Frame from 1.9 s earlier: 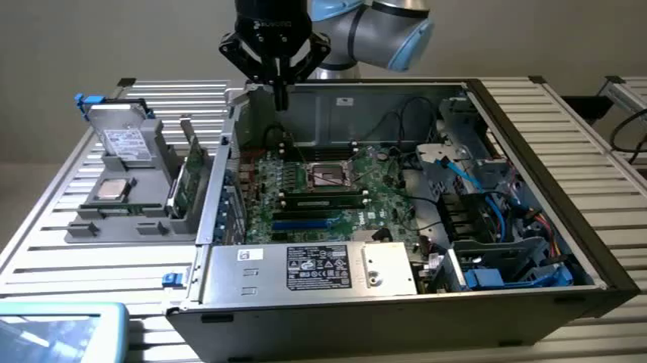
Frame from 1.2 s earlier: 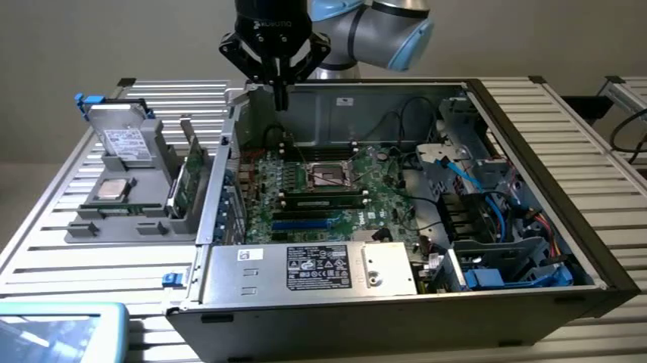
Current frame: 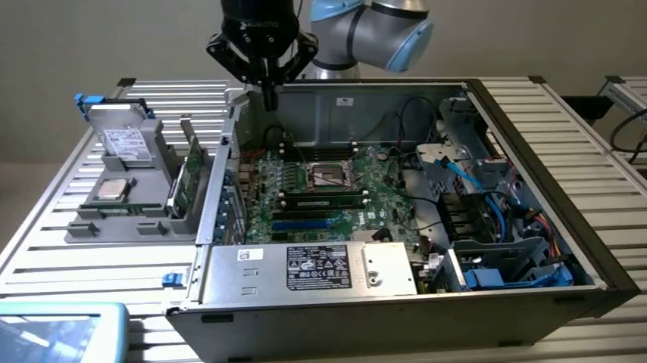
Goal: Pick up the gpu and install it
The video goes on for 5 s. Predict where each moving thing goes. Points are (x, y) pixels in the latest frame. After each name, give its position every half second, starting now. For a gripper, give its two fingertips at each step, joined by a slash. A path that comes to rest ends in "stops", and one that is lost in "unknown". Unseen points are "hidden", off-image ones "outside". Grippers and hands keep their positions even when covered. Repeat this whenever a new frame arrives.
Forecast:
gripper: (272, 105)/(270, 105) (255, 105)/(254, 105) (238, 106)/(237, 106) (221, 107)/(220, 107) (204, 109)/(203, 109) (188, 112)/(187, 112) (176, 114)/(175, 114) (172, 114)/(171, 114) (168, 113)/(167, 113) stops

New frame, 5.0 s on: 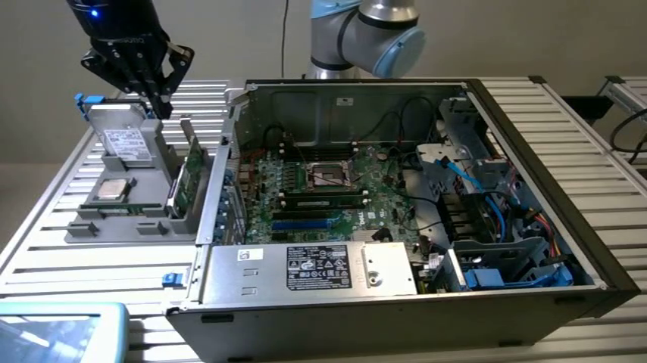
gripper: (165, 112)/(164, 112) (165, 112)/(164, 112) (165, 112)/(164, 112) (171, 112)/(157, 112) (175, 113)/(148, 113) (173, 118)/(144, 118) (171, 124)/(143, 124) (170, 129)/(142, 129) (171, 136)/(143, 136) (172, 141)/(145, 142) (174, 146)/(147, 146)

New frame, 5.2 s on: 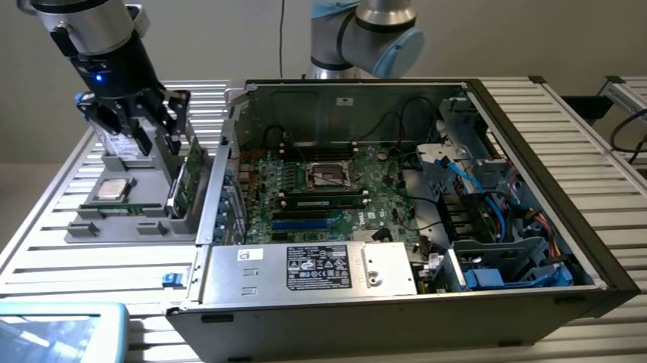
gripper: (175, 148)/(148, 148) (175, 149)/(148, 149) (177, 153)/(151, 153) (179, 156)/(153, 156) (181, 159)/(156, 160) (184, 161)/(158, 162) (182, 162)/(157, 163) (182, 164)/(157, 165) (185, 167)/(160, 169) (186, 171)/(162, 172) (189, 174)/(165, 175)

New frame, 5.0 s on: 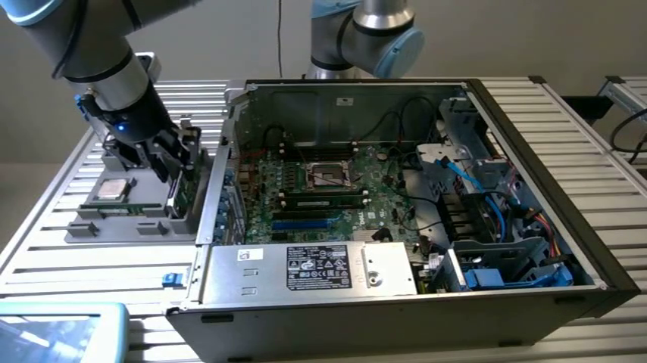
green graphics card: (186, 178) (186, 178) (186, 178) (186, 178) (186, 178) (186, 178) (186, 178) (185, 178) (184, 177) (180, 169) (176, 162)
gripper: (189, 174)/(165, 175) (190, 176)/(166, 177) (192, 174)/(168, 175) (192, 177)/(169, 178) (192, 178)/(169, 179) (193, 179)/(170, 180) (193, 179)/(170, 180) (190, 180)/(175, 181) (188, 181)/(177, 181) (185, 175)/(175, 175) (181, 165)/(170, 166)

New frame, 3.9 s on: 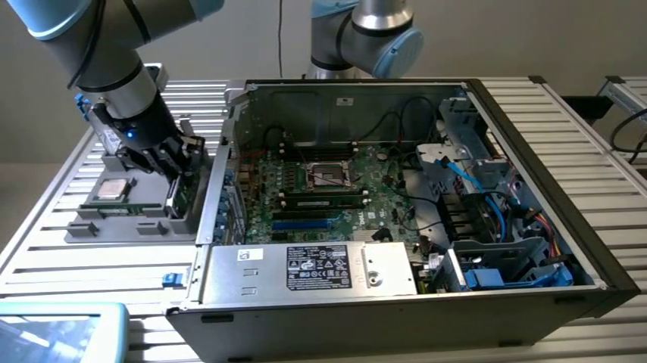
green graphics card: (185, 178) (181, 171) (177, 163) (173, 156) (169, 148) (164, 140) (162, 131) (164, 120) (171, 108) (182, 101) (195, 99)
gripper: (188, 181)/(177, 181) (186, 176)/(175, 177) (182, 167)/(171, 167) (178, 157)/(166, 158) (172, 147)/(161, 147) (167, 136)/(155, 137) (164, 126)/(152, 126) (169, 114)/(155, 114) (176, 101)/(162, 101) (186, 91)/(172, 92) (200, 89)/(185, 90)

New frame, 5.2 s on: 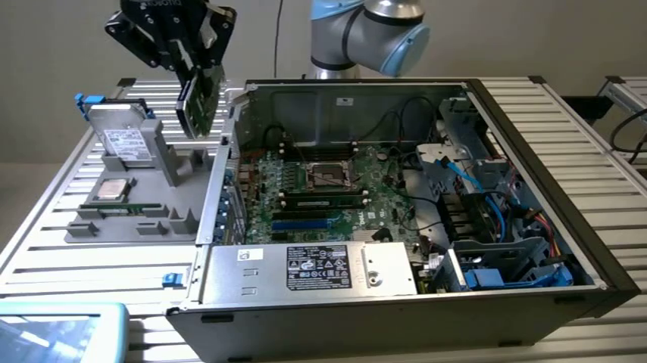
green graphics card: (200, 98) (216, 102) (232, 106) (249, 110) (265, 114) (282, 119) (297, 123) (309, 126) (318, 128) (327, 130) (336, 132)
gripper: (207, 89)/(193, 90) (225, 89)/(211, 90) (243, 91)/(228, 91) (258, 95)/(243, 95) (274, 101)/(259, 101) (291, 108)/(277, 108) (304, 114)/(290, 114) (315, 118)/(301, 118) (328, 121)/(315, 121) (342, 124)/(329, 123) (343, 125)/(329, 125)

